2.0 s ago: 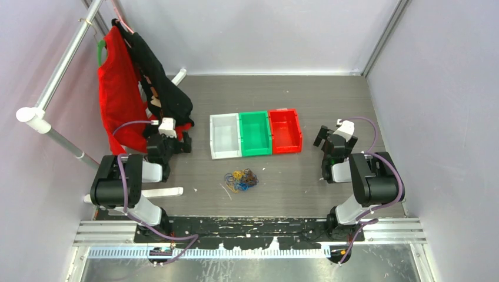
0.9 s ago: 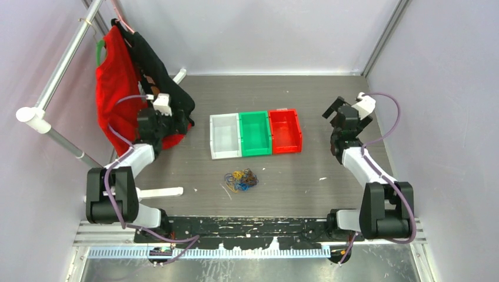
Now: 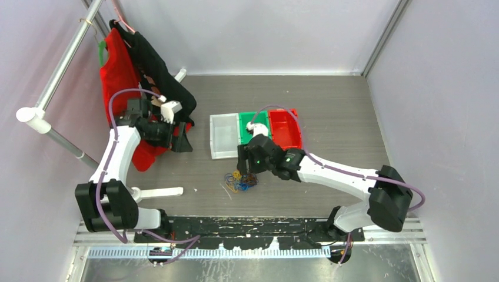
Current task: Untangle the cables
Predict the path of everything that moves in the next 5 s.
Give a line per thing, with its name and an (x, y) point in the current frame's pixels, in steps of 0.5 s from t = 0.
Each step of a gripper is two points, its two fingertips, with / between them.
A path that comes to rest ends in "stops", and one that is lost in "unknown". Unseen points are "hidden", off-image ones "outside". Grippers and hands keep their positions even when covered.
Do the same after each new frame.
long yellow cable: (237, 177) (236, 177) (235, 177) (235, 176) (231, 174) (222, 173) (221, 171) (224, 171) (229, 174) (232, 176) (233, 179)
yellow cable: (235, 181) (234, 181) (234, 181) (233, 180) (231, 177) (223, 177) (223, 174) (226, 175) (233, 180) stops
blue cable: (239, 184) (239, 184) (238, 184) (236, 183) (234, 181) (226, 180) (227, 177) (229, 179) (236, 185) (234, 187) (232, 189)
brown cable: (249, 178) (248, 180) (247, 180) (246, 178) (241, 176) (234, 174) (234, 170) (238, 172) (246, 180) (242, 181) (235, 180)
robot's left gripper: (178, 143)/(192, 149) (191, 161)/(202, 172) (197, 156)/(207, 169) (199, 159)/(209, 171) (198, 163)/(208, 175) (207, 167)/(214, 178) (213, 169)/(216, 176) (216, 170)/(216, 170) (212, 165)/(212, 165) (211, 160)/(211, 160) (210, 161)/(211, 163)
robot's right gripper: (239, 166)/(255, 162) (244, 175)/(245, 175) (246, 169)/(247, 168) (246, 176)/(251, 175) (242, 169)/(242, 169) (233, 168)/(233, 168) (233, 163)/(233, 163) (240, 164)/(240, 164) (249, 173)/(251, 174) (248, 173)/(263, 172) (231, 160)/(244, 156)

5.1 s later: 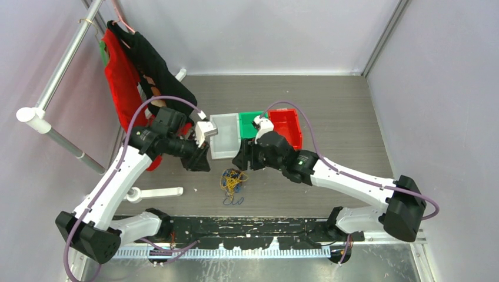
long yellow cable: (233, 180) (232, 180) (232, 181) (232, 179) (233, 173) (227, 173) (220, 162) (216, 160) (212, 156) (211, 153) (205, 146)
yellow cable: (232, 183) (232, 183) (232, 184) (232, 183) (238, 185) (232, 185) (225, 176) (227, 179) (226, 177) (225, 176) (214, 168)
blue cable: (232, 189) (231, 189) (231, 189) (231, 189) (235, 186) (226, 185) (221, 180) (222, 180) (221, 178) (220, 177) (209, 166)
brown cable: (233, 179) (233, 179) (232, 179) (232, 179) (235, 178) (228, 181) (221, 176) (225, 176) (223, 174) (222, 172) (211, 162)
robot's left gripper: (209, 166)/(210, 169) (206, 165)/(210, 173) (206, 165)/(210, 174) (205, 165)/(209, 174) (206, 159)/(211, 173) (218, 153)/(222, 164) (225, 153)/(225, 154) (227, 149)/(227, 149) (226, 147)/(226, 147) (228, 144)/(228, 144) (227, 140)/(227, 141)
robot's right gripper: (234, 161)/(247, 158) (236, 174)/(245, 174) (242, 178)/(252, 178) (241, 177)/(241, 177) (223, 158)/(224, 158) (217, 152)/(217, 152) (214, 146)/(214, 146) (228, 160)/(237, 152) (229, 161)/(238, 150) (212, 153)/(217, 146) (208, 150)/(213, 145)

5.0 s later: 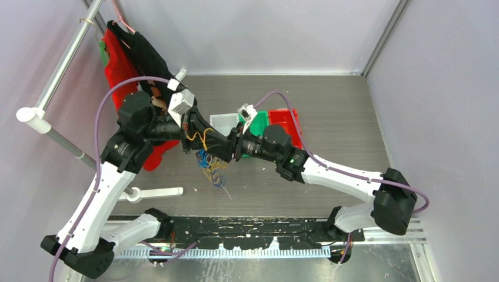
long yellow cable: (205, 146) (201, 137) (205, 128) (202, 110) (197, 87) (196, 95) (196, 102) (195, 109) (186, 89) (181, 81) (187, 101)
yellow cable: (214, 168) (213, 161) (225, 177) (238, 183) (236, 175) (236, 177) (237, 178) (237, 179) (214, 154) (217, 148) (225, 162)
blue cable: (209, 166) (208, 159) (224, 168) (237, 173) (237, 164) (235, 168) (232, 171) (230, 174) (210, 156) (216, 154) (226, 166)
brown cable: (211, 162) (213, 154) (227, 168) (239, 177) (239, 166) (238, 168) (236, 171) (234, 173) (211, 150) (214, 148) (223, 162)
robot's left gripper: (227, 140)/(227, 141) (228, 133)/(228, 134) (226, 116)/(226, 117) (219, 80)/(219, 80) (200, 29)/(200, 30) (217, 80)/(218, 80) (224, 92)/(225, 92) (214, 79)/(214, 80) (205, 47)/(205, 47) (187, 17)/(187, 18) (211, 59)/(212, 60)
robot's right gripper: (208, 149)/(213, 145) (215, 159)/(221, 155) (229, 169)/(237, 165) (240, 174)/(250, 170) (237, 171)/(249, 168) (241, 174)/(261, 166) (224, 162)/(241, 150) (218, 154)/(228, 148) (212, 156)/(220, 153) (218, 163)/(226, 160) (234, 170)/(250, 165)

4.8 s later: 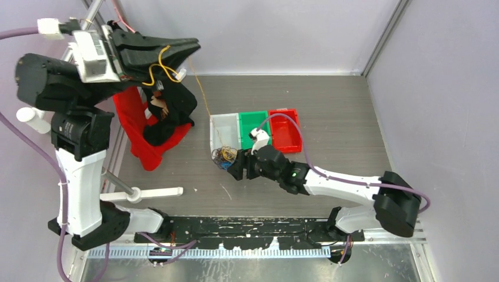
long yellow cable: (186, 88) (188, 124) (191, 159) (190, 170) (211, 190) (204, 198) (204, 200) (201, 201) (200, 201) (201, 198) (202, 196)
yellow cable: (225, 155) (225, 174) (225, 192) (224, 195) (232, 192) (234, 192) (237, 190) (232, 187) (222, 186) (226, 184) (229, 183)
blue cable: (226, 160) (226, 175) (225, 190) (227, 190) (236, 188) (241, 189) (243, 188) (235, 190) (218, 193) (221, 189) (224, 185)
brown cable: (223, 156) (223, 171) (223, 187) (222, 188) (238, 188) (244, 189) (247, 189) (239, 188) (219, 187) (225, 184) (229, 182)
robot's left gripper: (198, 41)/(198, 41) (222, 88)/(222, 88) (212, 118)/(213, 119) (208, 129)/(208, 130) (206, 177)/(206, 182) (209, 183)/(206, 197) (217, 178)/(214, 185) (218, 164)/(218, 164) (219, 166)/(219, 166) (219, 164)/(219, 164) (223, 151)/(223, 151)
robot's right gripper: (229, 169)/(243, 165) (234, 163)/(249, 156) (232, 175)/(243, 171) (226, 180)/(231, 178) (244, 180)/(245, 180) (249, 181)/(249, 181) (250, 179)/(251, 179) (247, 168)/(260, 165) (225, 164)/(232, 156) (214, 173)/(218, 165) (212, 170)/(213, 165)

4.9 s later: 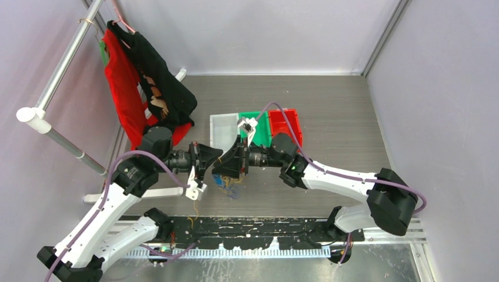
long yellow cable: (202, 196) (206, 187) (217, 162) (224, 143) (222, 115) (227, 114) (242, 103) (231, 98) (218, 109) (212, 118) (221, 121)
yellow cable: (230, 181) (225, 187) (221, 172) (223, 180) (227, 197) (229, 204) stops
blue cable: (224, 185) (223, 187) (217, 176) (219, 177) (223, 190) (225, 194) stops
brown cable: (229, 181) (226, 182) (222, 171) (224, 176) (228, 190) stops
robot's left gripper: (223, 153)/(223, 153) (229, 136)/(229, 137) (236, 116)/(235, 116) (235, 104)/(235, 105) (222, 71)/(222, 72) (229, 79)/(229, 80) (244, 79)/(244, 79) (227, 79)/(227, 79) (222, 107)/(222, 107) (221, 121)/(221, 121) (236, 132)/(236, 132)
robot's right gripper: (212, 171)/(213, 165) (209, 165)/(209, 163) (218, 152)/(218, 150) (218, 154)/(219, 151) (229, 180)/(233, 177) (236, 164)/(243, 160) (242, 146)/(250, 144) (256, 148)/(265, 147) (266, 153)/(276, 153) stops

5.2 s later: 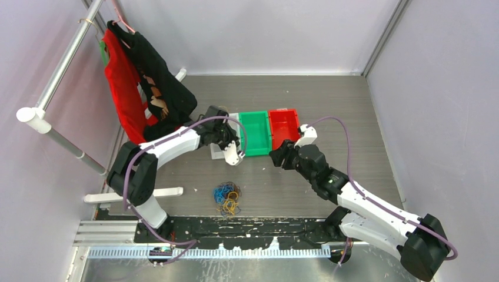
long yellow cable: (224, 123) (225, 135) (225, 137) (225, 138) (225, 139) (225, 139) (225, 139) (225, 139) (225, 139) (224, 136) (224, 134)
robot's left gripper: (235, 133)/(235, 133) (233, 135)/(233, 135) (227, 134)/(223, 146) (224, 126)/(219, 147) (216, 105)/(224, 119) (219, 116)/(224, 125) (222, 119)/(222, 120) (223, 126)/(223, 127) (225, 122)/(226, 126) (219, 102)/(225, 123) (211, 147)/(214, 167)
robot's right gripper: (271, 152)/(281, 152) (272, 149)/(282, 150) (270, 148)/(280, 148) (271, 147)/(281, 148) (271, 147)/(281, 148) (267, 150)/(276, 150) (267, 149)/(273, 149) (266, 149)/(273, 149) (267, 150)/(273, 150) (266, 151)/(272, 151) (241, 172)/(249, 169)

